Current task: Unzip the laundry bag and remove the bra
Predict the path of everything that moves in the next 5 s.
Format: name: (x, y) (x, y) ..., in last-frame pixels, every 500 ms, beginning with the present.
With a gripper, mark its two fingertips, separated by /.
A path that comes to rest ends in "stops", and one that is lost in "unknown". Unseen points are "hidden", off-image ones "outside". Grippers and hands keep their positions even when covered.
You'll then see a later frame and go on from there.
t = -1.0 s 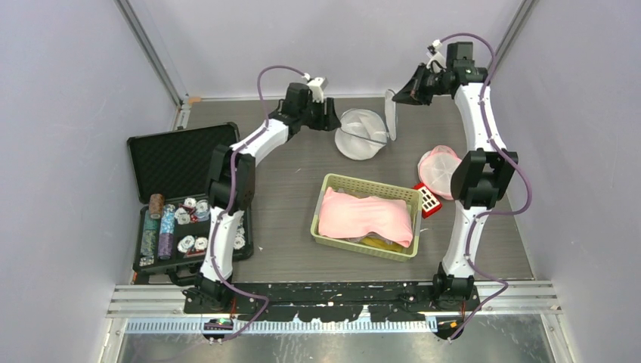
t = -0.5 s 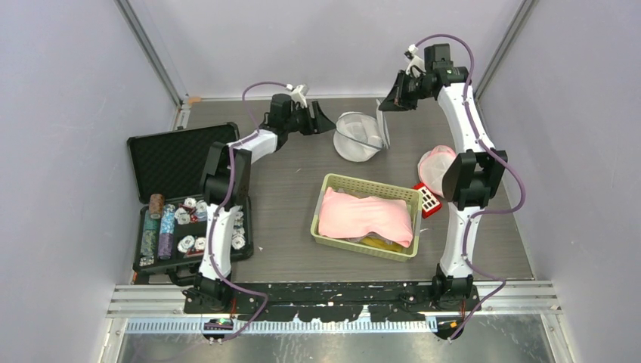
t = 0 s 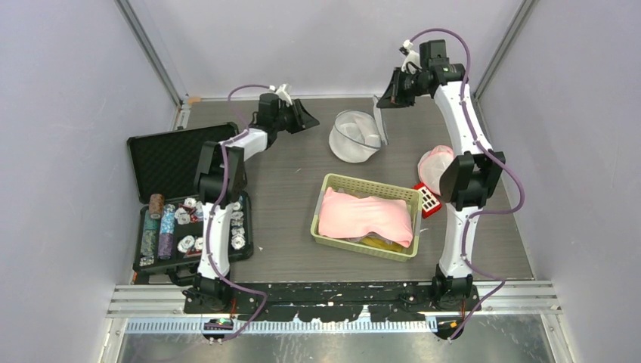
white mesh laundry bag with grey trim: (358, 134) (357, 137) (356, 141) (356, 145) stops
robot's left gripper: (313, 125)/(319, 122) (328, 142)/(335, 140) (334, 144)/(340, 142) (332, 144)/(337, 142) (321, 142)/(328, 140) (320, 127)/(330, 127) (342, 128)/(351, 134) (346, 134)/(356, 142) (343, 143)/(352, 151) (345, 139)/(357, 149) (333, 118)/(347, 131)
robot's right gripper: (377, 107)/(378, 107) (360, 112)/(360, 112) (337, 131)/(337, 131) (331, 144)/(331, 144) (337, 146)/(337, 147) (331, 133)/(337, 136) (360, 112)/(365, 115) (359, 135)/(365, 137) (361, 150)/(369, 151) (371, 143)/(382, 144) (426, 139)/(441, 140)

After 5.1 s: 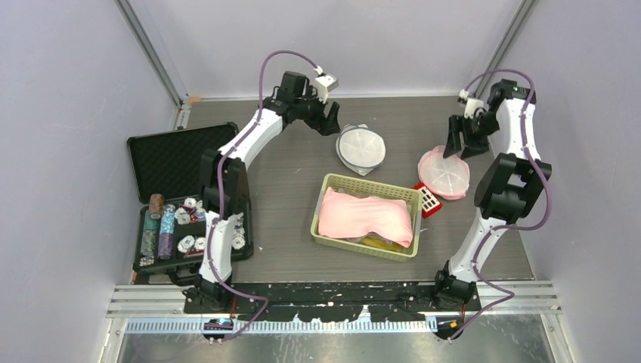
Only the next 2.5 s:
white mesh laundry bag with grey trim: (361, 148) (361, 148) (361, 148) (352, 148) (347, 148) (347, 148)
pink mesh laundry bag: (444, 172) (427, 163) (409, 154) (401, 150) stops
robot's left gripper: (326, 119)/(341, 130) (318, 123)/(334, 132) (308, 124)/(325, 132) (302, 126)/(321, 133) (294, 114)/(314, 122) (277, 86)/(299, 96)
robot's right gripper: (443, 157)/(459, 158) (435, 173)/(447, 173) (407, 157)/(418, 154) (388, 154)/(399, 151) (390, 138)/(406, 135) (395, 110)/(416, 108)

